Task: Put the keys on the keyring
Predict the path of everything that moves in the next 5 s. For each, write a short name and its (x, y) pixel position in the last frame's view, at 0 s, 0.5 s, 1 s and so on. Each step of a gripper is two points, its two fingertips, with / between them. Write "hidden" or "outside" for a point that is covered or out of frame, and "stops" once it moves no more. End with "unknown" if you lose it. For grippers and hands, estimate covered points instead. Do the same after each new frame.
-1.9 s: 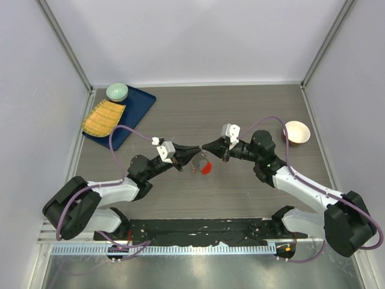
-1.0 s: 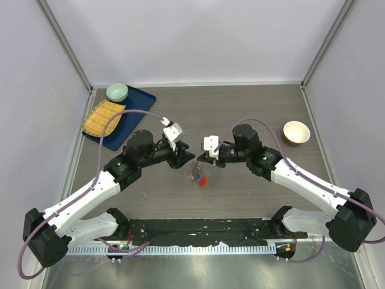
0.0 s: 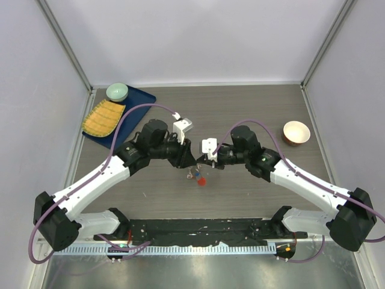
keyring with keys and red tags: (197, 175) (197, 175) (198, 176) (192, 177) (195, 175) (194, 176) (194, 178) (195, 179) (195, 181) (194, 182) (189, 184)
robot's left gripper: (193, 160)/(197, 163) (195, 162)/(197, 164) (196, 163)/(196, 163) (189, 167)/(189, 167) (192, 165)/(192, 165) (193, 167)/(193, 167) (193, 168)/(193, 168) (194, 168)/(194, 168) (194, 169)/(194, 169) (193, 170)/(193, 170) (194, 166)/(194, 166)
robot's right gripper: (197, 161)/(197, 161) (197, 161)/(197, 161) (197, 161)/(197, 160) (199, 153)/(201, 147) (199, 165)/(201, 159) (198, 166)/(200, 160) (197, 168)/(198, 164) (198, 169)/(198, 166) (198, 168)/(198, 168) (196, 169)/(196, 169) (193, 169)/(193, 169)

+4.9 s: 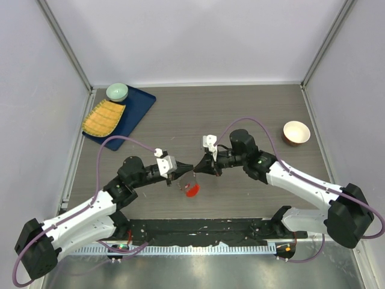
keyring with keys and red tags: (189, 185) (192, 179) (193, 177) (195, 178) (197, 179) (200, 163) (201, 173) (201, 178) (201, 183) stops
robot's left gripper: (194, 168)/(194, 168) (193, 165)/(193, 165) (194, 163)/(194, 163) (196, 165)/(196, 165) (195, 164)/(195, 164) (197, 172)/(197, 172) (187, 160)/(192, 168) (191, 161)/(196, 171) (197, 164)/(199, 170) (199, 166)/(200, 169) (200, 169)/(200, 169)
robot's right gripper: (194, 170)/(194, 170) (194, 168)/(195, 164) (196, 168)/(197, 162) (195, 167)/(195, 165) (198, 165)/(198, 165) (202, 152)/(202, 152) (204, 157)/(204, 157) (204, 168)/(204, 168) (203, 170)/(203, 170) stops

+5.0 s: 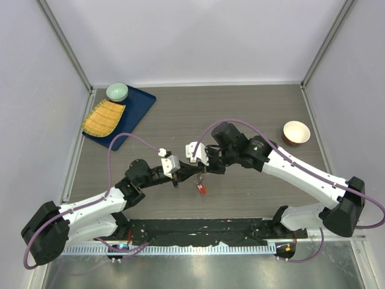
robot's right gripper: (202, 171)/(202, 169) (205, 171)/(207, 164) (205, 165)/(207, 159) (208, 169)/(209, 164) (208, 171)/(208, 166) (206, 169)/(206, 169) (205, 170)/(205, 170) (204, 170)/(204, 170) (203, 171)/(203, 171) (201, 173)/(202, 170) (208, 166)/(210, 162)

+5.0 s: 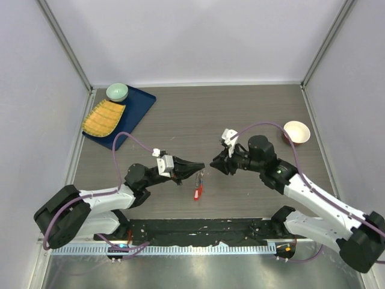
keyring with keys and red tags: (199, 184) (200, 180) (200, 179) (200, 179) (198, 178) (206, 170) (209, 181) stops
robot's left gripper: (204, 165)/(204, 165) (203, 162)/(203, 162) (203, 162)/(203, 162) (204, 162)/(204, 162) (205, 161)/(205, 161) (194, 152)/(198, 162) (202, 156)/(205, 165) (209, 164)/(210, 170) (210, 167)/(211, 170) (212, 168)/(212, 169) (210, 167)/(210, 167)
robot's right gripper: (211, 164)/(213, 160) (208, 165)/(211, 159) (203, 167)/(205, 161) (201, 167)/(202, 164) (201, 165)/(201, 164) (210, 156)/(210, 155) (215, 168)/(215, 167) (214, 169)/(214, 168) (214, 170)/(214, 169) (214, 171)/(214, 170) (214, 167)/(214, 162)

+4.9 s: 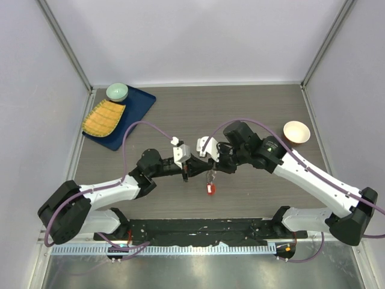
keyring with keys and red tags: (211, 182) (206, 177) (205, 179) (205, 181) (205, 180) (203, 176) (201, 171) stops
robot's left gripper: (212, 167)/(212, 167) (205, 162)/(205, 162) (206, 166)/(206, 166) (206, 167)/(206, 167) (206, 167)/(206, 167) (204, 160)/(204, 160) (201, 157)/(201, 157) (199, 156)/(199, 156) stops
robot's right gripper: (214, 169)/(214, 165) (215, 170)/(217, 164) (212, 167)/(213, 162) (210, 171)/(211, 166) (210, 170)/(211, 165) (209, 160)/(213, 156) (204, 157)/(207, 156) (204, 155)/(204, 155) (201, 154)/(201, 154) (195, 156)/(195, 156) (199, 156)/(201, 155)

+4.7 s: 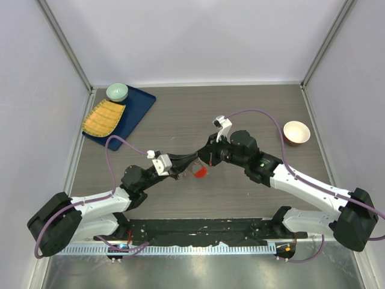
keyring with keys and red tags: (197, 169) (200, 171) (202, 174) (203, 178) (205, 180) (206, 178) (210, 176) (209, 182) (209, 186) stops
robot's left gripper: (198, 156)/(198, 156) (198, 159)/(198, 159) (201, 161)/(201, 161) (204, 164)/(204, 164) (206, 165)/(206, 165) (204, 160)/(205, 164) (203, 159)/(206, 166) (209, 162)/(210, 172) (214, 166)/(213, 175) (214, 169)/(213, 175) (213, 172)/(213, 172)
robot's right gripper: (194, 155)/(194, 154) (211, 153)/(215, 150) (210, 163)/(213, 156) (206, 168)/(208, 162) (205, 168)/(206, 166) (208, 164)/(208, 164) (215, 166)/(215, 166) (214, 171)/(214, 171) stops

